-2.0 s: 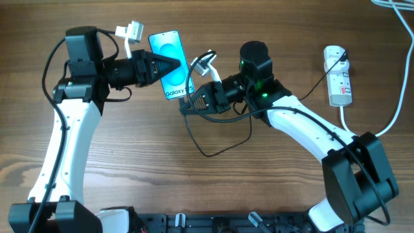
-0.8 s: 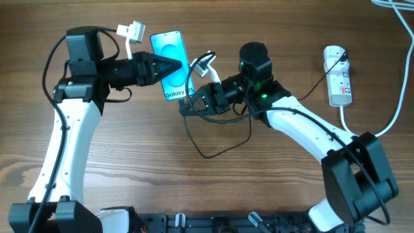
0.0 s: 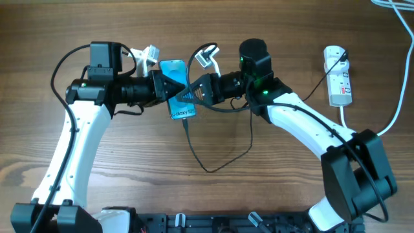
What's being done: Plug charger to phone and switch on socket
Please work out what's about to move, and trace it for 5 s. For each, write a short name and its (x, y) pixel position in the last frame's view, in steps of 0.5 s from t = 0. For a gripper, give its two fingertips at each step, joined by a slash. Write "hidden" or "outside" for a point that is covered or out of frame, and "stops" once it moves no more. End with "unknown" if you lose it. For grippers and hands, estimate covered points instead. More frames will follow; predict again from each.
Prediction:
blue-screen smartphone: (177, 89) (176, 103) (176, 100) (168, 97) (184, 104) (193, 108) (193, 107) (195, 107) (198, 108) (202, 108) (204, 108)
robot's left gripper: (182, 88)/(182, 88) (179, 102)/(180, 102) (180, 100)/(180, 100) (162, 96)/(162, 96) (193, 104)/(193, 104) (194, 107)/(196, 107) (191, 109)/(201, 107) (191, 108)/(202, 107) (190, 108)/(203, 106) (193, 108)/(198, 107) (195, 107)/(196, 107)
robot's right gripper: (178, 97)/(182, 99) (176, 104)/(182, 107) (176, 101)/(183, 105) (245, 68)/(268, 80) (263, 67)/(289, 79) stops

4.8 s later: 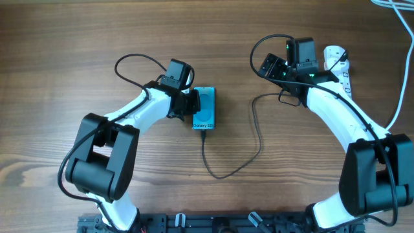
robot's left gripper: (194, 108)/(197, 107) (194, 106)/(194, 106) (148, 92)/(175, 82) stops
robot's right gripper: (263, 65)/(288, 79) (263, 65)/(288, 79) (263, 65)/(288, 79) (263, 65)/(288, 79) (263, 65)/(288, 79) (263, 65)/(288, 79) (263, 65)/(288, 79) (263, 65)/(288, 79) (250, 74)/(274, 87) (353, 44)/(376, 72) (375, 82)/(390, 111)

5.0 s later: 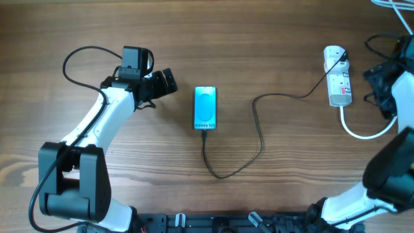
robot's right gripper: (375, 82)/(390, 111) (364, 80)/(379, 107) (348, 78)/(366, 101) (351, 75)/(369, 98) (350, 75)/(368, 98) (358, 72)/(377, 96) (354, 71)/(373, 94) (352, 73)/(370, 96) (348, 73)/(365, 95) (347, 74)/(364, 97) (348, 76)/(365, 99)

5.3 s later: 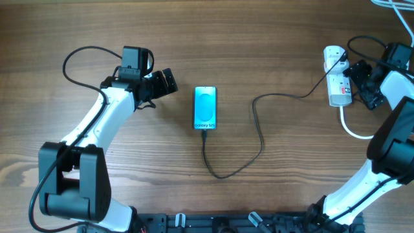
robot's right gripper: (348, 76)/(365, 99) (349, 75)/(366, 98) (347, 75)/(365, 98) (346, 75)/(364, 98) (342, 77)/(361, 99) (342, 85)/(365, 105) (350, 69)/(373, 89) (352, 66)/(374, 86) (378, 31)/(405, 54) (380, 8)/outside (333, 28)/(360, 51)

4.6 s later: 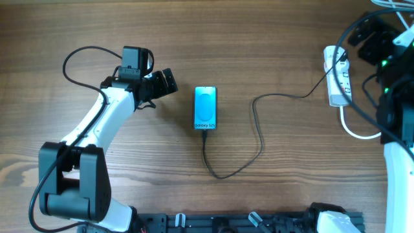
robot's right gripper: (364, 14)/(400, 35) (329, 42)/(342, 73) (330, 90)/(311, 120) (310, 106)/(330, 133) (288, 89)/(321, 82) (277, 127)/(306, 119) (280, 131)/(312, 123) (288, 123)/(324, 115) stops

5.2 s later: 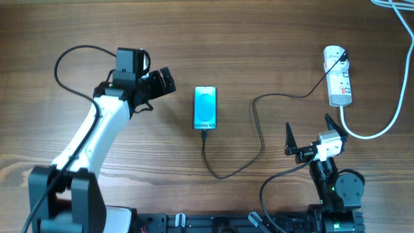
robot's left gripper: (145, 90)/(173, 80) (145, 114)/(172, 108) (137, 140)/(163, 134) (134, 145)/(161, 140) (121, 123)/(154, 126) (106, 124)/(141, 123) stops

